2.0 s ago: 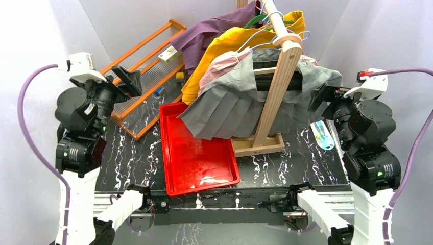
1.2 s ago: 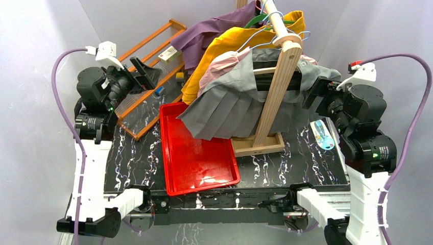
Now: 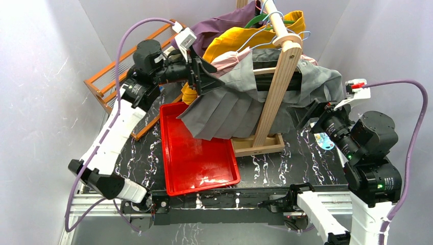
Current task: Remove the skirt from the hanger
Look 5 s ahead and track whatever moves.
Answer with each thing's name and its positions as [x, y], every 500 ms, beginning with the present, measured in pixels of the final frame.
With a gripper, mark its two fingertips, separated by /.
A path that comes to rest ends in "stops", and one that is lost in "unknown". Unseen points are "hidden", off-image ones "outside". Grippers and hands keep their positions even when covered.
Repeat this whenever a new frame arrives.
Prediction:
grey pleated skirt: [257, 99] [261, 99] [264, 100] [265, 99] [256, 104] [244, 112] [214, 119] [204, 131] [204, 123] [212, 122] [220, 122]
beige hanger: [281, 62] [281, 62] [280, 62] [280, 61] [275, 64] [270, 71] [244, 73] [226, 85] [218, 74] [234, 75] [250, 76]
robot's left gripper: [218, 70]/[225, 83] [233, 84]/[236, 91] [238, 85]/[243, 95] [242, 88]/[243, 89] [248, 82]/[248, 83] [260, 83]/[260, 84] [230, 96]/[231, 96] [194, 111]/[195, 112] [185, 110]/[186, 111] [180, 100]/[181, 101] [199, 96]/[200, 97]
robot's right gripper: [287, 105]/[310, 104] [287, 105]/[310, 102] [286, 105]/[308, 103] [286, 106]/[309, 103] [286, 106]/[309, 103] [287, 107]/[309, 104] [273, 115]/[293, 107] [251, 123]/[260, 106] [245, 95]/[253, 78] [256, 54]/[271, 40] [328, 60]/[359, 62]

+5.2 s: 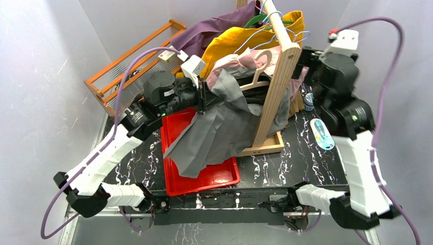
grey pleated skirt: [223, 122] [227, 122] [234, 120] [240, 119] [241, 118] [241, 118] [241, 119] [241, 119] [240, 117] [240, 116] [238, 119]
beige hanger: [257, 76] [261, 80] [265, 85] [268, 88] [269, 88] stops
robot's left gripper: [222, 97]/[223, 98] [230, 97]/[230, 97] [239, 97]/[239, 97] [243, 99]/[243, 99] [243, 99]/[243, 99] [243, 99]/[243, 100] [242, 100]/[243, 101] [228, 99]/[237, 108] [215, 110]/[222, 114] [211, 109]/[211, 109] [194, 110]/[194, 110]
robot's right gripper: [300, 61]/[329, 66] [316, 71]/[338, 80] [296, 73]/[308, 75] [290, 76]/[300, 77] [269, 75]/[278, 77] [280, 72]/[294, 77] [282, 71]/[292, 75] [286, 71]/[291, 74] [288, 71]/[292, 73] [287, 72]/[291, 74] [301, 77]/[305, 80]

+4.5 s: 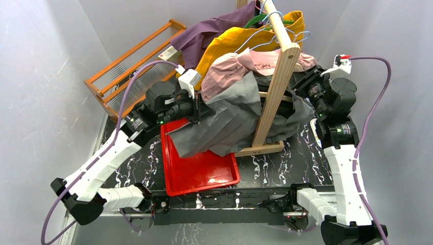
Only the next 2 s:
grey pleated skirt: [240, 116] [238, 120] [237, 124] [239, 129] [239, 133]
robot's left gripper: [214, 110]/[214, 110] [194, 110]/[194, 110] [192, 110]/[192, 110] [201, 117]/[201, 117] [221, 120]/[221, 120]
robot's right gripper: [289, 72]/[293, 74] [296, 76]/[300, 80] [308, 77]/[311, 82] [306, 76]/[308, 80] [288, 67]/[288, 71]

